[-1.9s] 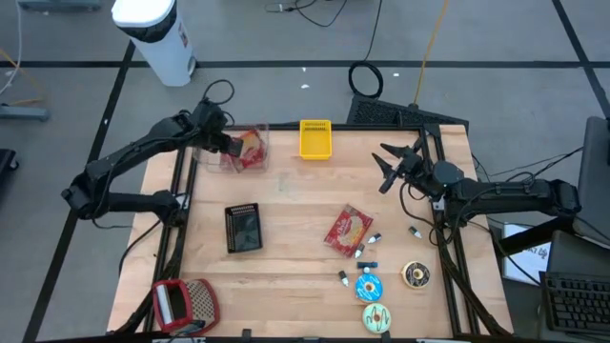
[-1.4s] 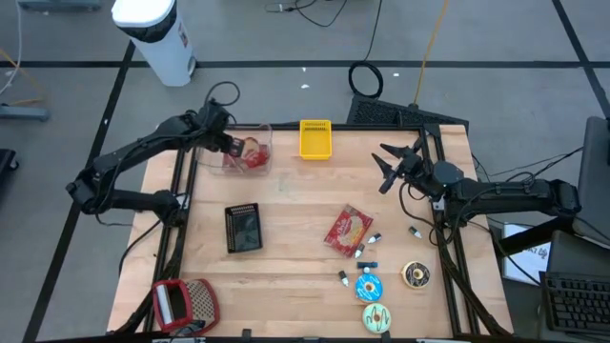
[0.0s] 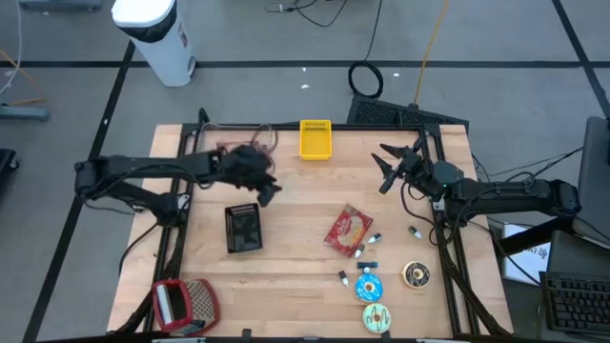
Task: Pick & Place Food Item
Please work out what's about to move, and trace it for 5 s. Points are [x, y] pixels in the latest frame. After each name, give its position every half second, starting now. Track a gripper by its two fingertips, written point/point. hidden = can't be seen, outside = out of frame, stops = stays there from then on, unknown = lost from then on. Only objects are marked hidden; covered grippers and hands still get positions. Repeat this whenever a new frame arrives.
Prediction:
red snack packet: [348, 231] [348, 231] [348, 231] [348, 231] [348, 231] [347, 230] [344, 228] [339, 215] stops
robot's left gripper: [276, 180]/[281, 188] [272, 177]/[279, 184] [252, 170]/[261, 176] [251, 168]/[260, 174] [289, 181]/[295, 189] [301, 176]/[305, 185] [301, 176]/[305, 185] [302, 175]/[306, 184] [309, 173]/[313, 181] [308, 166]/[312, 174] [307, 165]/[311, 174]
robot's right gripper: [373, 153]/[379, 145] [373, 153]/[379, 145] [373, 153]/[379, 145] [367, 166]/[371, 156] [363, 209]/[365, 201] [359, 226]/[360, 217] [357, 218]/[357, 216] [348, 204]/[348, 204] [344, 200]/[344, 200] [345, 226]/[344, 219] [345, 225]/[345, 211]

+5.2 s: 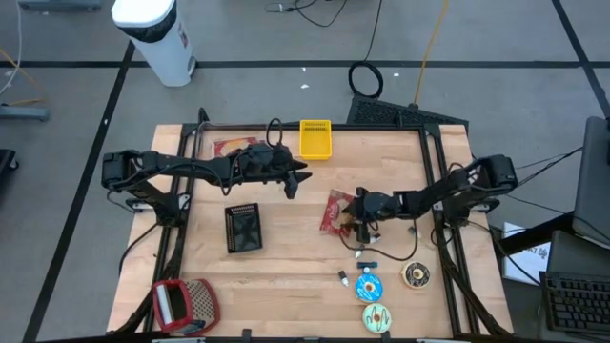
red snack packet: [338, 213] [336, 212] [339, 191] [340, 179] [342, 180] [342, 184] [341, 186] [341, 185] [341, 184] [329, 167] [292, 132]
robot's left gripper: [307, 165]/[311, 174] [307, 166]/[311, 174] [309, 169]/[313, 177] [316, 189]/[315, 201] [315, 160]/[319, 168] [332, 159]/[335, 164] [339, 159]/[342, 164] [335, 161]/[338, 165] [336, 162]/[337, 163] [331, 144]/[331, 145] [289, 118]/[290, 118]
robot's right gripper: [346, 225]/[346, 214] [346, 218]/[346, 218] [340, 197]/[340, 197] [343, 183]/[343, 183] [344, 187]/[344, 187] [343, 191]/[343, 191] [343, 193]/[343, 193] [343, 194]/[343, 194] [343, 196]/[343, 196] [342, 189]/[343, 186] [342, 187]/[345, 176]

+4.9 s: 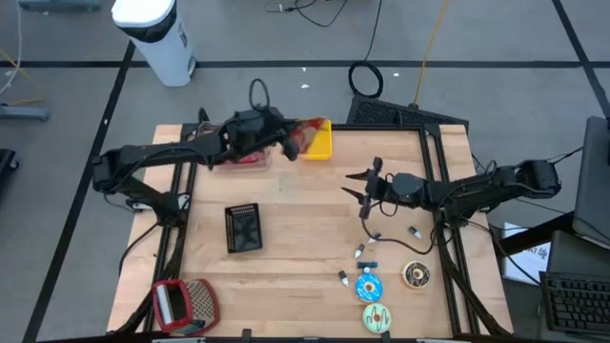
red snack packet: [303, 134] [248, 122] [242, 134] [244, 138] [244, 144] [243, 150] stops
robot's left gripper: [299, 121]/[299, 121] [238, 116]/[239, 116] [227, 129]/[228, 129] [232, 133]/[233, 133] [231, 134]/[234, 133] [232, 134]/[236, 133] [243, 130]/[247, 131] [259, 152]/[262, 155] [253, 162]/[255, 167] [242, 173]/[243, 177] [242, 183]/[242, 188]
robot's right gripper: [341, 187]/[344, 177] [342, 185]/[346, 174] [343, 182]/[346, 172] [343, 182]/[346, 172] [343, 182]/[346, 172] [343, 182]/[346, 172] [344, 183]/[347, 173] [344, 182]/[347, 173] [359, 177]/[362, 168] [380, 176]/[382, 166] [391, 198]/[388, 187]

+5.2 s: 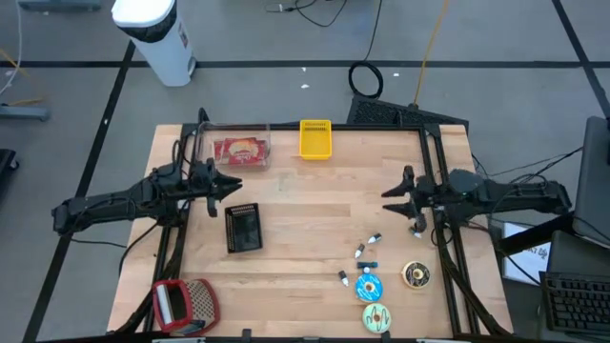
small white-capped bottle: [375, 238] [375, 238] [375, 238] [375, 238] [372, 238] [368, 237] [365, 236] stops
robot's right gripper: [383, 206]/[381, 197] [413, 226]/[417, 219] [410, 230]/[416, 223] [412, 235]/[418, 228] [410, 235]/[415, 228] [406, 234]/[408, 231] [374, 237]/[376, 234] [350, 226]/[351, 222] [327, 208]/[328, 204] [312, 172]/[313, 169] [306, 142]/[308, 139]

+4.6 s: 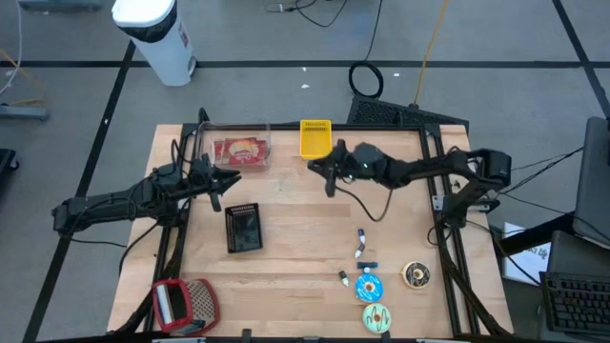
small white-capped bottle: [366, 271] [366, 271] [366, 271] [366, 271] [366, 271] [366, 271] [366, 271] [366, 271] [365, 270] [354, 249] [334, 197]
robot's right gripper: [309, 165]/[310, 162] [309, 140]/[310, 138] [314, 138]/[317, 136] [313, 139]/[318, 135] [327, 185]/[329, 177] [359, 245]/[358, 235] [367, 274]/[364, 264] [368, 274]/[365, 265] [366, 272]/[365, 269] [356, 254]/[356, 251] [334, 193]/[334, 191]

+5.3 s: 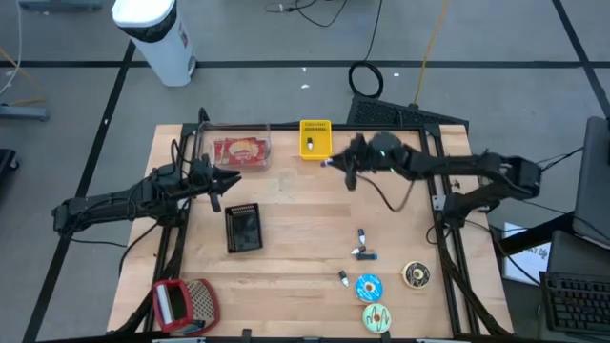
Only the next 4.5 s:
small white-capped bottle: [325, 163] [315, 136] hidden hidden hidden [319, 148] stops
robot's right gripper: [328, 161]/[328, 159] [314, 130]/[315, 128] [316, 132]/[317, 130] [318, 143]/[319, 142] [317, 146]/[319, 142] [323, 151]/[325, 145] [352, 215]/[352, 208] [359, 245]/[358, 239] [372, 246]/[372, 242] [373, 253]/[374, 247]

